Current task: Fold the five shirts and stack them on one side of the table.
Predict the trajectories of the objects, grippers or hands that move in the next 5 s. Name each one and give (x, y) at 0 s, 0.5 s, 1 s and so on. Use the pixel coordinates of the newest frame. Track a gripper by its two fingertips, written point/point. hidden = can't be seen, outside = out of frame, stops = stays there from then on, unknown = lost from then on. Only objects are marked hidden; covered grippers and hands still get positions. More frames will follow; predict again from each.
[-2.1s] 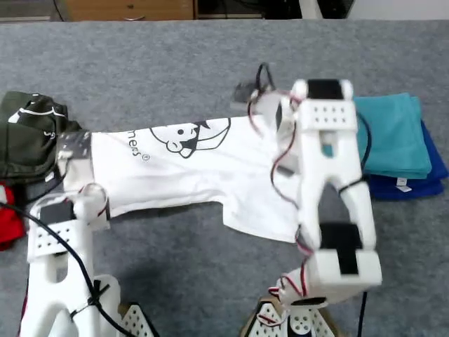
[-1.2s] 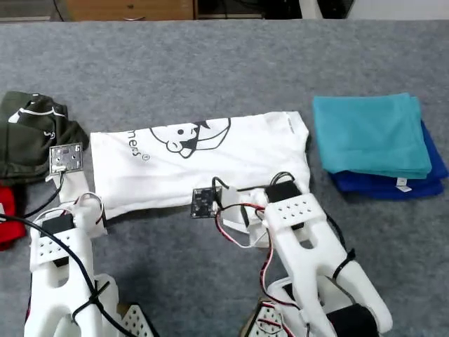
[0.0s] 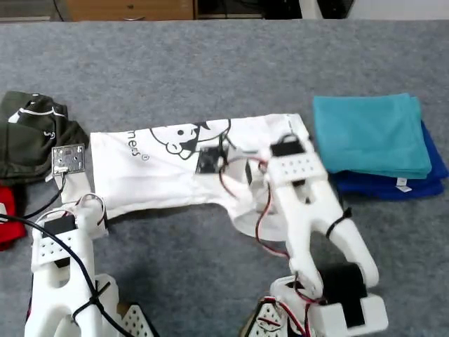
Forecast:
white printed T-shirt: (208, 166) (205, 164) (201, 161) (198, 159) stops
left gripper: (98, 211)/(92, 212) (99, 211)/(93, 213) (100, 212)/(94, 213) (101, 212)/(95, 214) (101, 213)/(95, 214) (102, 213)/(95, 215) (102, 213)/(96, 215) (102, 213)/(96, 215) (104, 207)/(95, 208) (107, 190)/(93, 190) (110, 174)/(90, 171)
right gripper: (249, 196)/(251, 191) (249, 169)/(251, 164) (249, 141)/(252, 136) (249, 122)/(251, 117) (246, 136)/(250, 128) (244, 150)/(248, 140) (235, 156)/(240, 144) (218, 149)/(224, 138) (220, 140)/(227, 130) (250, 128)/(259, 117) (281, 115)/(290, 104)

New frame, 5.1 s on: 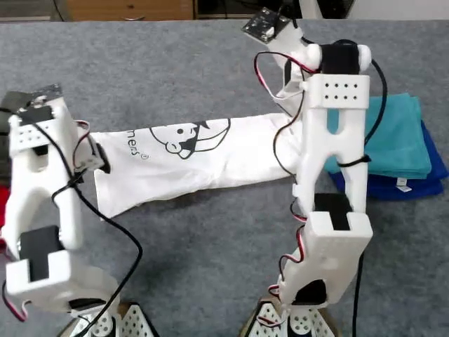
white printed T-shirt: (197, 159) (195, 159) (191, 159) (199, 158) (229, 150) (241, 148) (246, 147) (244, 147) (244, 147) (249, 154) (256, 163)
left gripper: (111, 171)/(90, 168) (107, 178)/(94, 175) (100, 177)/(94, 174) (127, 163)/(122, 160) (225, 143)/(220, 140) (268, 142)/(263, 139) (288, 139)/(281, 136) (255, 103)/(235, 101) (194, 118)/(177, 118) (182, 163)/(171, 161) (184, 168)/(171, 166)
right gripper: (287, 112)/(297, 102) (296, 115)/(306, 104) (326, 111)/(337, 102) (395, 125)/(408, 117) (438, 176)/(443, 166) (435, 194)/(442, 185) (413, 198)/(423, 189) (340, 172)/(351, 162) (269, 141)/(279, 132) (258, 143)/(268, 136) (279, 149)/(289, 142)

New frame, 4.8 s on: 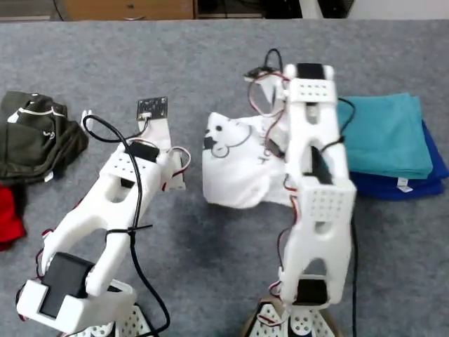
white printed T-shirt: (255, 163) (257, 164) (257, 164) (239, 144) (238, 144) (238, 144) (238, 144) (236, 143) (236, 140) (266, 129) (355, 90)
left gripper: (179, 172)/(168, 171) (191, 161)/(176, 159) (237, 143)/(222, 140) (199, 131)/(187, 130) (205, 131)/(192, 129) (208, 116)/(195, 115) (192, 116)/(180, 115) (182, 126)/(171, 124) (167, 138)/(158, 135) (156, 159)/(147, 156) (152, 190)/(140, 188)
right gripper: (272, 153)/(282, 147) (290, 142)/(300, 135) (295, 143)/(305, 136) (285, 131)/(295, 124) (286, 112)/(296, 105) (301, 137)/(312, 130) (282, 170)/(297, 163) (270, 160)/(283, 154) (271, 153)/(278, 151) (301, 142)/(308, 140) (387, 102)/(393, 101)

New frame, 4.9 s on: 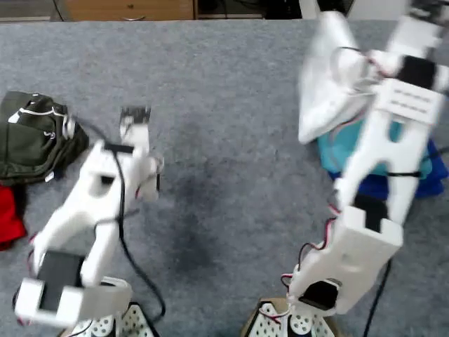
white printed T-shirt: (349, 83) (380, 118) (379, 122) (379, 125) stops
dark olive printed T-shirt: (37, 138) (37, 138) (37, 138) (37, 138) (44, 140) (75, 148) (135, 186) (152, 201) (157, 199) (180, 191) (205, 192)
left gripper: (154, 187)/(142, 185) (142, 201)/(130, 199) (102, 186)/(91, 188) (63, 171)/(52, 176) (49, 159)/(39, 168) (137, 163)/(127, 170) (179, 213)/(170, 218) (102, 169)/(82, 184) (67, 196)/(52, 209) (74, 189)/(58, 203) (115, 174)/(97, 188)
right gripper: (379, 95)/(385, 95) (418, 126)/(424, 127) (422, 125)/(429, 126) (425, 123)/(435, 125) (426, 120)/(438, 122) (417, 116)/(430, 117) (363, 107)/(376, 104) (209, 124)/(224, 116) (144, 177)/(156, 168) (193, 167)/(200, 162) (264, 192)/(270, 188)

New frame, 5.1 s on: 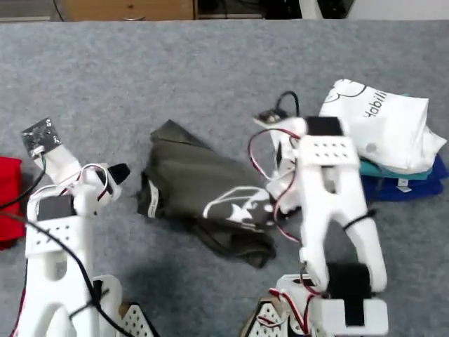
dark olive printed T-shirt: (210, 194) (210, 194) (210, 194) (203, 180) (201, 166) (201, 173) (195, 178) (168, 171) (122, 119) (152, 129) (191, 160)
left gripper: (130, 169)/(111, 183) (108, 192)/(88, 200) (112, 204)/(92, 211) (112, 204)/(92, 211) (110, 188)/(90, 197) (114, 161)/(92, 171) (108, 191)/(87, 199) (75, 206)/(56, 216) (71, 209)/(52, 219) (79, 205)/(60, 215) (105, 194)/(85, 202)
right gripper: (283, 203)/(288, 199) (256, 176)/(272, 168) (162, 147)/(175, 138) (159, 105)/(167, 99) (167, 65)/(176, 59) (175, 102)/(191, 90) (151, 142)/(163, 133) (120, 131)/(126, 126) (109, 72)/(117, 66) (173, 51)/(180, 47) (248, 107)/(255, 105)

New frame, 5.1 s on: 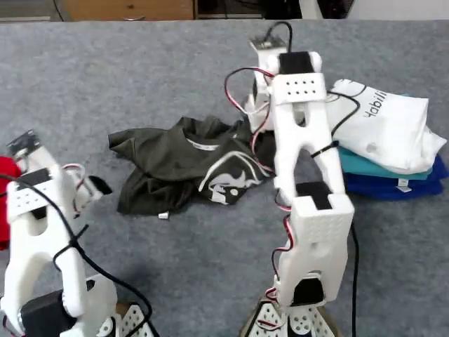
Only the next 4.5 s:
dark olive printed T-shirt: (194, 164) (202, 167) (201, 174) (170, 189) (167, 194) (184, 187) stops
left gripper: (112, 191)/(91, 199) (170, 215)/(153, 211) (140, 218)/(133, 215) (79, 231)/(73, 232) (69, 234)/(65, 235) (71, 232)/(66, 234) (89, 236)/(84, 236) (108, 240)/(102, 238) (112, 241)/(106, 239) (112, 241)/(106, 239)
right gripper: (258, 125)/(265, 123) (274, 157)/(280, 155) (267, 142)/(281, 136) (151, 166)/(165, 157) (138, 172)/(144, 167) (239, 149)/(244, 145) (227, 146)/(237, 140) (216, 143)/(229, 134) (191, 138)/(204, 129) (162, 132)/(173, 123)

